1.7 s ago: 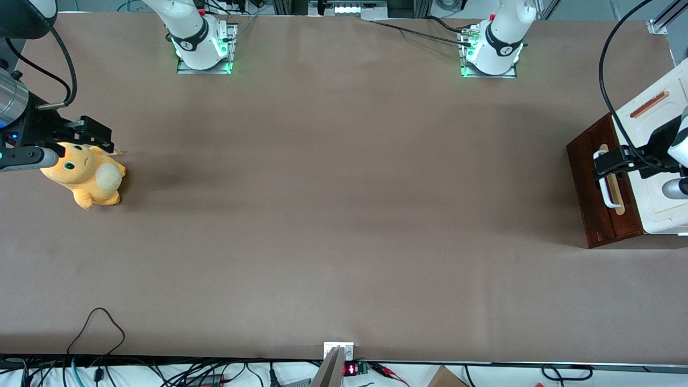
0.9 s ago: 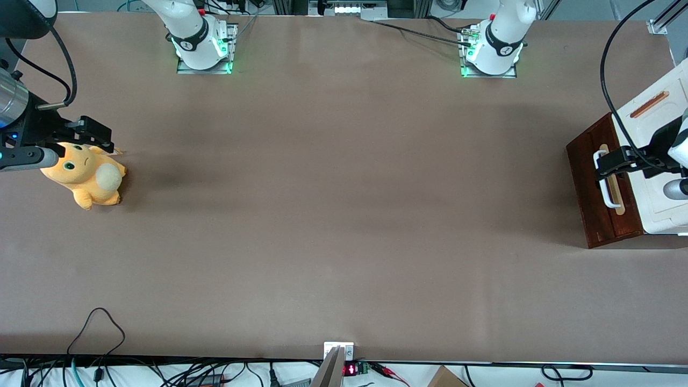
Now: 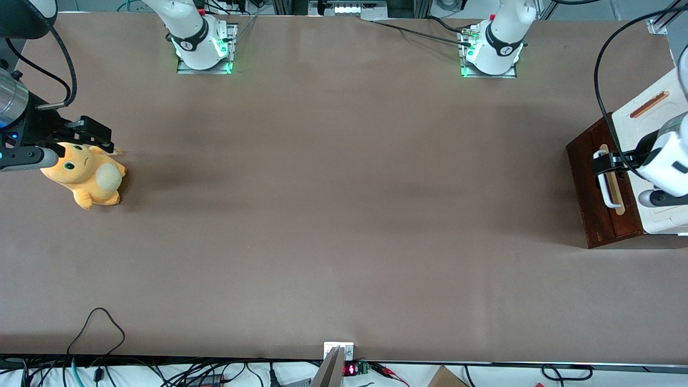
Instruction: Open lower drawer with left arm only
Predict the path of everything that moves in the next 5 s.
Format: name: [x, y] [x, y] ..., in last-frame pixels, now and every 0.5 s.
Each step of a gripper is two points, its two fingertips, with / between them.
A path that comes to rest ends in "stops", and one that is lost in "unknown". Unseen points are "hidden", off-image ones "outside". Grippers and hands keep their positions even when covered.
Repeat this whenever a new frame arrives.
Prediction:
gripper: [596, 171]/[642, 166] [580, 167]/[625, 162] [563, 171]/[600, 168] [573, 171]/[603, 170] [578, 176]/[606, 171] [575, 176]/[602, 173] [583, 179]/[610, 176] [592, 182]/[619, 179] stops

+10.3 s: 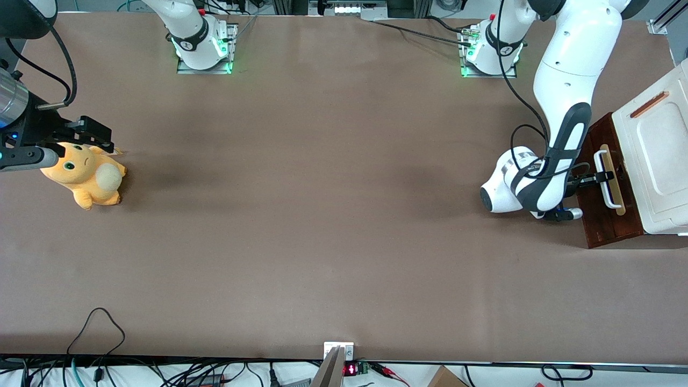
wooden drawer with white handle: [638, 178] [638, 178] [637, 178] [636, 178] [633, 178] [629, 179] [625, 179] [622, 180] [619, 180] [615, 180] [612, 180]
gripper: [607, 176]/[613, 175] [607, 176]/[613, 175] [607, 176]/[613, 175] [606, 176]/[612, 175] [603, 177]/[609, 175] [597, 177]/[603, 176] [592, 178]/[598, 176] [589, 178]/[595, 177] [585, 178]/[590, 177] [582, 179]/[587, 177] [577, 179]/[583, 177]

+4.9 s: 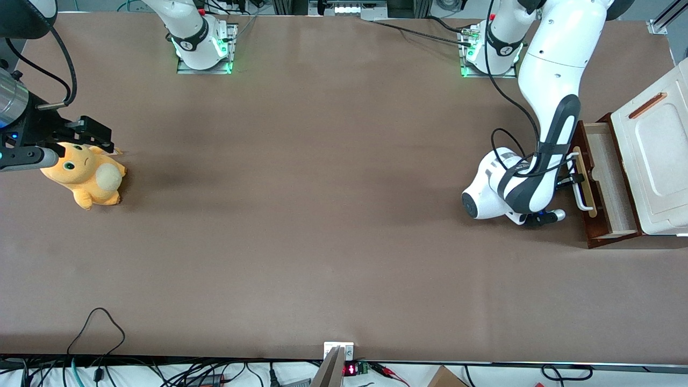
wooden drawer with white handle: [613, 180] [608, 181] [604, 181] [600, 181] [596, 181] stops
gripper: [578, 179]/[583, 177] [571, 179]/[576, 178] [566, 180]/[571, 178] [562, 180]/[567, 178] [558, 179]/[563, 177] [551, 182]/[565, 177] [542, 185]/[568, 175] [535, 187]/[564, 177] [554, 184]/[593, 176] [571, 176]/[615, 170] [603, 173]/[644, 163]

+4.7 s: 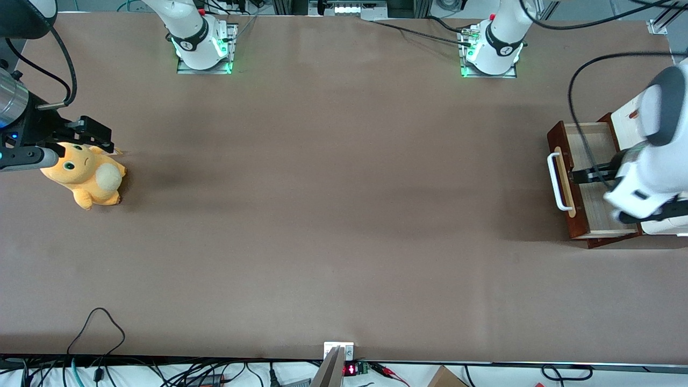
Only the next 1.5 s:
gripper: [580, 176]/[623, 167] [611, 173]/[654, 165] [584, 169]/[625, 166] [578, 162]/[618, 159]

